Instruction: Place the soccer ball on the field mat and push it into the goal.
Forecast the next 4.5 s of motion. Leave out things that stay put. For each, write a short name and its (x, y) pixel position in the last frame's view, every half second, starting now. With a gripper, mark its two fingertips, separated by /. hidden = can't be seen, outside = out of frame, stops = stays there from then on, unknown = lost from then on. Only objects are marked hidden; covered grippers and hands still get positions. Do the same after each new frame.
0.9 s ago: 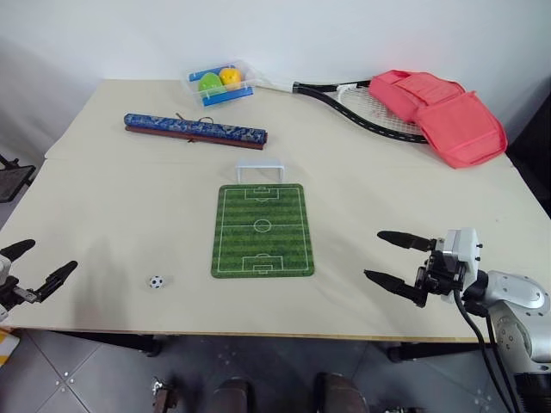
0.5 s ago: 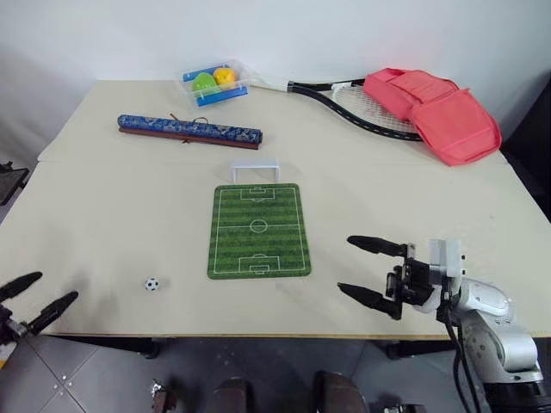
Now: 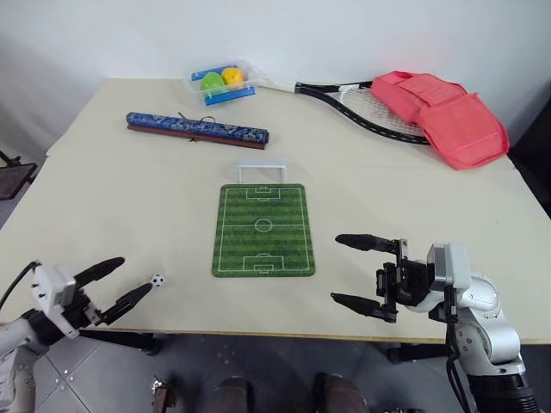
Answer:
small soccer ball: (157, 281) (152, 283) (173, 256) (240, 258) (258, 262) (260, 261) (256, 261) (258, 262) (260, 252) (263, 216)
left gripper: (124, 259)/(152, 285) (153, 267)/(170, 286) (185, 246)/(192, 256) (254, 252)/(257, 264) (271, 255)/(275, 268) (273, 245)/(276, 267) (225, 258)/(229, 280) (246, 284)/(248, 294) (269, 262)/(271, 268) (275, 219)/(278, 224)
right gripper: (335, 238)/(331, 294) (337, 242)/(331, 294) (351, 234)/(341, 284) (373, 246)/(360, 293) (380, 250)/(364, 296) (372, 250)/(358, 296) (372, 247)/(359, 293) (376, 245)/(364, 291) (382, 238)/(365, 281) (406, 214)/(374, 246)

